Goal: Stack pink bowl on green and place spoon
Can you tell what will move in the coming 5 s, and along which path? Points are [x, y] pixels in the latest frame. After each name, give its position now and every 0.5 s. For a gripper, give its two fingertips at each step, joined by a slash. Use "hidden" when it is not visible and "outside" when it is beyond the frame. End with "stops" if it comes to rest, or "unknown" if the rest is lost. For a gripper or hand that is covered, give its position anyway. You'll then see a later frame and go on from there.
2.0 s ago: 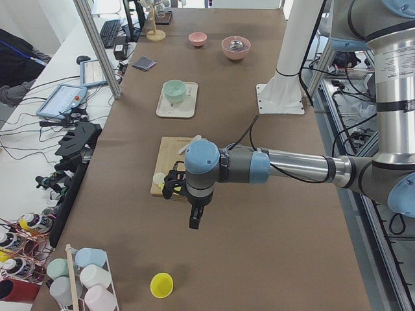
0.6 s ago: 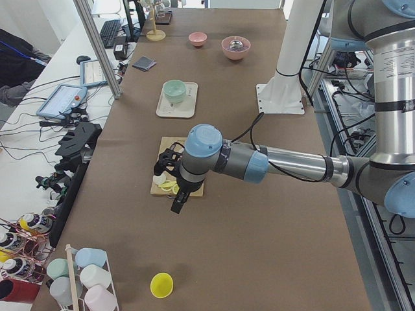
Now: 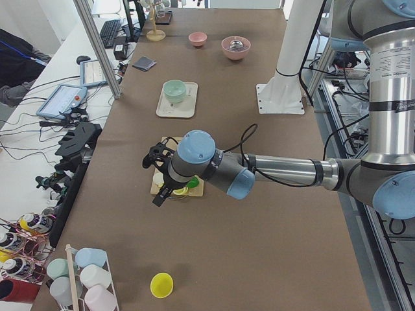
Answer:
small pink bowl: [198, 39] [198, 39] [198, 39] [197, 39] [192, 44] [185, 52] [178, 60] [175, 68] [174, 77] [174, 85] [174, 86]
robot's right gripper: [198, 7]/[194, 2] [197, 23]/[195, 18] [196, 33]/[195, 29] [196, 36]/[196, 34] [196, 35]/[196, 34] [187, 36]/[187, 36] [177, 52]/[177, 52] [176, 64]/[176, 64] [176, 75]/[177, 75] [175, 78]/[175, 78] [175, 79]/[175, 79]

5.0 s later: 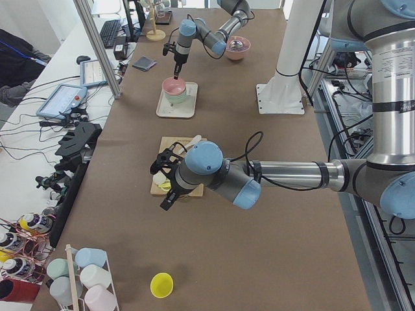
white spoon: [191, 144] [191, 144] [191, 144] [191, 144] [191, 144] [191, 144] [191, 144] [191, 144] [191, 144] [191, 144] [190, 136]
robot's left gripper: [165, 203]/[180, 184] [165, 203]/[180, 184] [166, 203]/[180, 184] [165, 202]/[179, 182] [170, 188]/[174, 166] [171, 170]/[169, 151] [177, 154]/[172, 138] [183, 147]/[177, 134] [185, 153]/[179, 142] [187, 154]/[181, 144] [184, 151]/[183, 149]
robot's right gripper: [175, 79]/[175, 79] [176, 80]/[176, 80] [176, 81]/[176, 80] [172, 78]/[174, 72] [168, 62]/[171, 55] [169, 41]/[169, 35] [173, 18]/[174, 12] [188, 10]/[188, 4] [196, 9]/[196, 3] stops

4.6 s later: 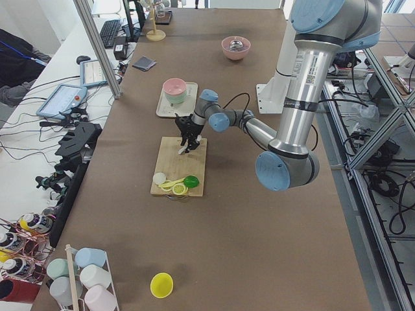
white spoon: [191, 144] [190, 134] [188, 125] [184, 113] [179, 101] [175, 89] [173, 89] [172, 91] [172, 91] [172, 91] hidden
robot's left gripper: [187, 153]/[182, 144] [184, 150]/[183, 148] [183, 136]/[182, 133] [174, 106]/[173, 104] [164, 93]/[162, 91] [168, 91]/[166, 89] [170, 91]/[168, 89] [171, 91]/[168, 87] [176, 91]/[169, 81] [182, 97]/[180, 88] [165, 122]/[172, 113]

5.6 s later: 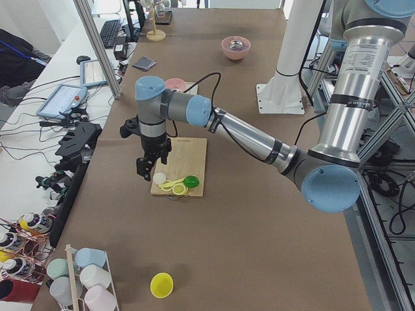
robot's left gripper: [149, 181]/[164, 165] [159, 232]/[171, 209] [183, 238]/[192, 213] [183, 242]/[192, 218] [181, 246]/[190, 221] [180, 243]/[188, 218] [179, 236]/[188, 212] [183, 235]/[191, 211] stops
robot's right gripper: [198, 8]/[199, 2] [199, 7]/[199, 1] [203, 7]/[203, 1] [207, 7]/[208, 1] [210, 7]/[210, 2] [209, 7]/[210, 1] [210, 7]/[210, 1] [211, 8]/[212, 2] [213, 8]/[214, 3] stops

